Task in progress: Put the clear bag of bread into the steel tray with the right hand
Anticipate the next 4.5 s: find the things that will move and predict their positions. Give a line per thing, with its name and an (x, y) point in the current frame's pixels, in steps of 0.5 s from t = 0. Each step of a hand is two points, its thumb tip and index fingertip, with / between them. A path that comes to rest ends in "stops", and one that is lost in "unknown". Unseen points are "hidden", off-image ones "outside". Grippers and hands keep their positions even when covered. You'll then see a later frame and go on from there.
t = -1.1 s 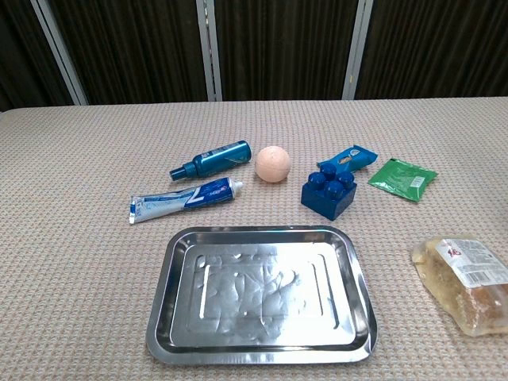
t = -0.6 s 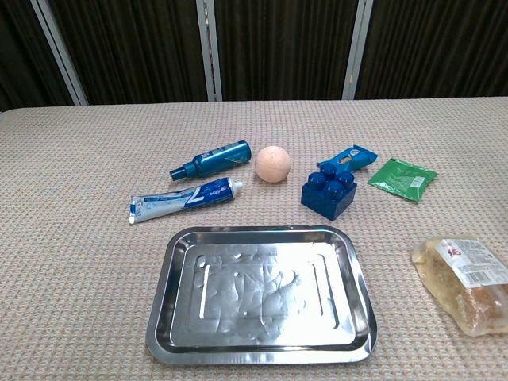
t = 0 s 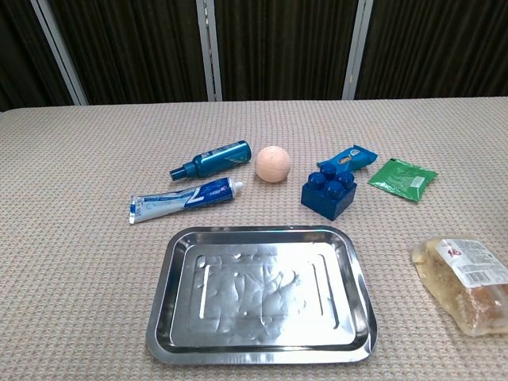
clear bag of bread: (468, 285) (468, 285) (470, 286) (471, 294) (481, 302) (462, 290) (349, 286) (273, 302) (260, 294) (260, 294)
right robot hand: outside (506, 250)/(452, 152) (483, 310)/(410, 210) (475, 320)/(406, 239) (471, 328)/(433, 277) (436, 306)/(418, 264) (322, 304)/(300, 257) (254, 313)/(214, 261) (288, 260)/(222, 177) (375, 203)/(328, 144)

